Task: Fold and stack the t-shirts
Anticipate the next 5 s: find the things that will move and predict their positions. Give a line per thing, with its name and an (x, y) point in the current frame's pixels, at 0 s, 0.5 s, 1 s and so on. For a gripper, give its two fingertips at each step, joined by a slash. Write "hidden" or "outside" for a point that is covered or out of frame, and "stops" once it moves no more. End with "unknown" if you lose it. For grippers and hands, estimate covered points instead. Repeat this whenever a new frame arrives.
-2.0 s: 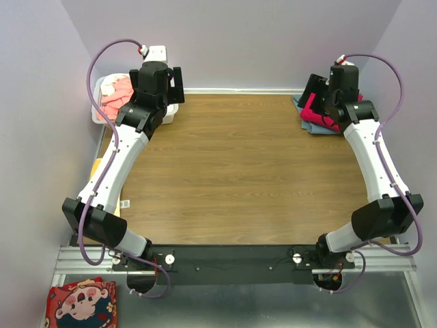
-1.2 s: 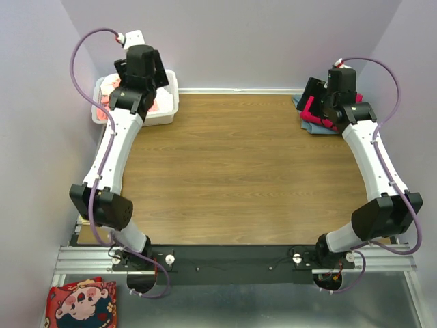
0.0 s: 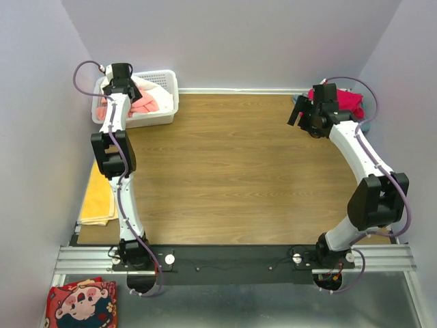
salmon pink t-shirt: (128, 100) (128, 100) (128, 100) (129, 97) (144, 78) (166, 82) (196, 137) (207, 186) (205, 192) (200, 191) (196, 190)
robot's left gripper: (119, 106)/(132, 98) (120, 110)/(121, 109) (121, 108)/(121, 108) (119, 95)/(119, 95) (149, 53)/(149, 53) (164, 24)/(164, 24) (177, 34)/(177, 34) (188, 132)/(188, 132) (169, 120)/(169, 120) (161, 113)/(161, 113) (160, 112)/(160, 112)
robot's right gripper: (290, 123)/(309, 130) (293, 116)/(312, 123) (293, 116)/(313, 123) (293, 125)/(312, 132) (294, 118)/(314, 125) (301, 110)/(322, 119) (294, 122)/(314, 130) (280, 157)/(298, 162) (244, 193)/(260, 190) (222, 216)/(236, 207) (220, 218)/(231, 210)

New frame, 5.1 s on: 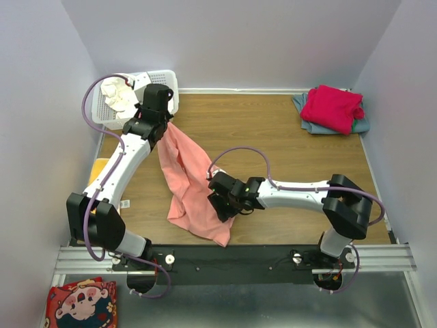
salmon pink t-shirt: (195, 189) (196, 184) (205, 155) (217, 127) (217, 129) (225, 149) (241, 159) (242, 153) stops
robot's left gripper: (160, 112)/(160, 112) (158, 111)/(158, 111) (148, 88)/(148, 88) (148, 80)/(148, 80) (144, 74)/(144, 74) (210, 74)/(210, 74) (226, 85)/(226, 85) (211, 81)/(231, 83) (184, 110)/(206, 110) (180, 159)/(192, 158) (185, 175)/(196, 174)
robot's right gripper: (220, 217)/(229, 211) (227, 207)/(227, 207) (273, 150)/(273, 150) (317, 114)/(317, 114) (332, 118)/(332, 118) (300, 154)/(300, 154) (301, 168)/(301, 168) (304, 171)/(304, 171) (298, 168)/(313, 177) (286, 151)/(302, 157) (259, 162)/(275, 165)

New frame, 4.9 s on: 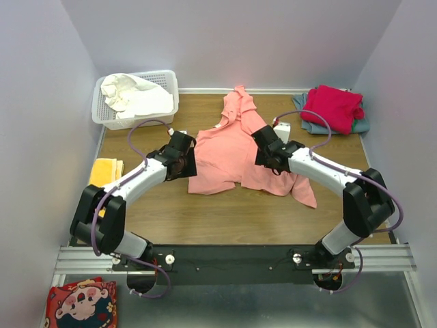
salmon pink t-shirt: (242, 153) (242, 153) (242, 153) (242, 152) (238, 150) (239, 144) (242, 145) stops
robot's left gripper: (184, 174)/(195, 173) (190, 181)/(198, 180) (196, 179)/(196, 179) (189, 171)/(189, 171) (180, 163)/(180, 163) (170, 164)/(170, 164) (169, 164)/(169, 164) (175, 160)/(175, 160) (184, 155)/(188, 155) (178, 149)/(187, 149) (163, 154)/(172, 152)
robot's right gripper: (262, 160)/(279, 163) (246, 170)/(261, 171) (244, 176)/(254, 176) (257, 169)/(257, 169) (287, 131)/(287, 131) (309, 105)/(309, 105) (313, 87)/(330, 92) (313, 99)/(334, 106) (267, 146)/(287, 149) (253, 167)/(271, 167) (249, 176)/(266, 176)

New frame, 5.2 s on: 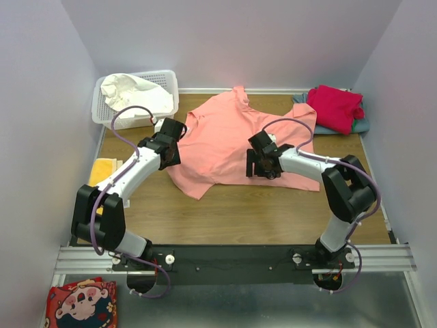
salmon pink t-shirt: (244, 147) (246, 147) (245, 146) (244, 146) (244, 146) (244, 146) (244, 146) (244, 146) (248, 150) (239, 151) (233, 151)
robot's left gripper: (164, 163)/(173, 161) (170, 173)/(179, 171) (186, 185)/(195, 184) (205, 203)/(214, 202) (202, 207)/(213, 204) (201, 210)/(212, 207) (207, 208)/(209, 208) (199, 212)/(199, 212) (175, 198)/(175, 198) (157, 179)/(157, 179) (146, 169)/(146, 169)
robot's right gripper: (251, 175)/(269, 176) (276, 168)/(293, 173) (275, 162)/(292, 166) (274, 159)/(291, 163) (272, 159)/(290, 163) (272, 159)/(290, 163) (272, 159)/(290, 163) (272, 160)/(289, 164) (282, 160)/(302, 166) (292, 188)/(311, 196) (295, 193)/(312, 202)

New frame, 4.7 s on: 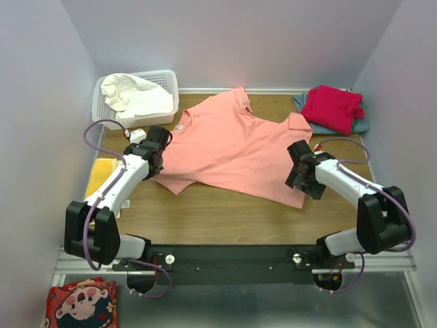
salmon pink t-shirt: (234, 151) (232, 151) (232, 151) (232, 151) (231, 145) (229, 129) (227, 122) (206, 121) (214, 122) (226, 84) (223, 116)
robot's left gripper: (148, 174)/(148, 174) (147, 169)/(147, 169) (148, 166)/(148, 166) (148, 164)/(148, 164) (149, 165)/(149, 165) (143, 126)/(143, 126) (115, 78)/(115, 78) (87, 41)/(87, 41) (142, 17)/(142, 17) outside (164, 75)/(164, 75)
robot's right gripper: (294, 187)/(313, 197) (295, 194)/(308, 202) (294, 204)/(305, 211) (293, 207)/(298, 210) (294, 206)/(294, 206) (305, 145)/(305, 145) (331, 99)/(331, 99) (349, 86)/(349, 86) (327, 68)/(327, 68) (353, 60)/(353, 60) (332, 134)/(332, 134)

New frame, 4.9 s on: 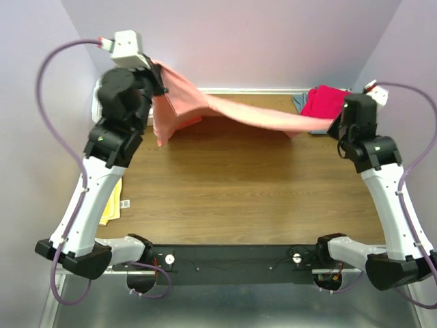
salmon pink t-shirt: (222, 109) (228, 138) (228, 137) (218, 130) (231, 131) (234, 93) (226, 106) (226, 121) (249, 89) (248, 81) (243, 124)
robot's left gripper: (157, 64)/(157, 64) (154, 76)/(154, 76) (138, 82)/(138, 82) (92, 62)/(92, 62) (140, 21)/(140, 21) (116, 6)/(116, 6) (83, 28)/(83, 28) (117, 5)/(117, 5) outside (156, 32)/(156, 32) (172, 175)/(172, 175)
robot's right gripper: (337, 125)/(337, 125) (334, 126)/(334, 126) (341, 114)/(341, 114) (382, 94)/(382, 94) (359, 75)/(359, 75) (368, 65)/(368, 65) (391, 77)/(391, 77) (366, 76)/(366, 76) (356, 57)/(356, 57) (357, 100)/(357, 100) (307, 190)/(307, 190)

